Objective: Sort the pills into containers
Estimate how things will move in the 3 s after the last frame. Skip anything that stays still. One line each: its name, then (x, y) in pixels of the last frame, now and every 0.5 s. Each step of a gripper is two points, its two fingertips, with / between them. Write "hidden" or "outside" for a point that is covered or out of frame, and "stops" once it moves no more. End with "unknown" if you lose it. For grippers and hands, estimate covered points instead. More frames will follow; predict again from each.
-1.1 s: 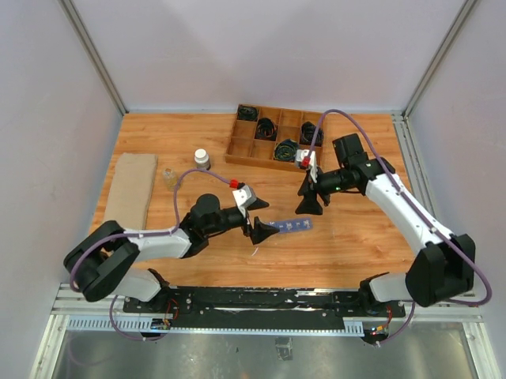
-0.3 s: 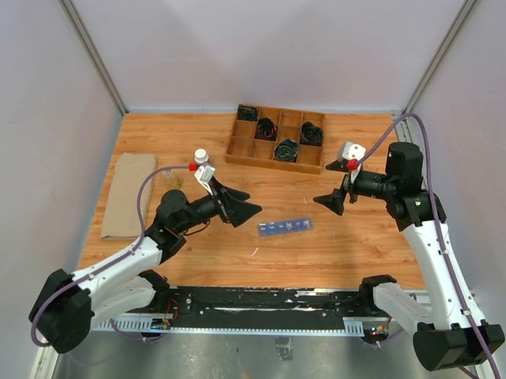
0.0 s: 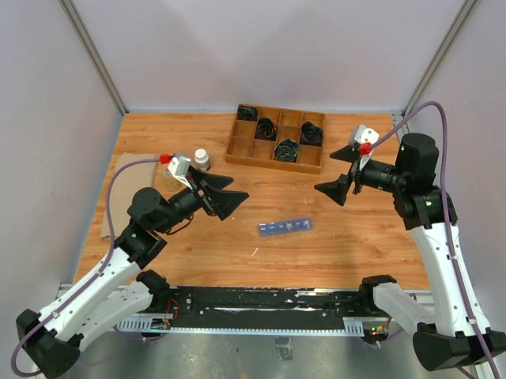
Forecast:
robot's left gripper: (232, 179)/(247, 191) (206, 163)/(224, 180) (206, 168)/(223, 186) (207, 170)/(224, 189) stops
robot's right gripper: (315, 185)/(330, 155) (326, 174)/(348, 143) (331, 173)/(357, 147) (336, 170)/(364, 146) stops

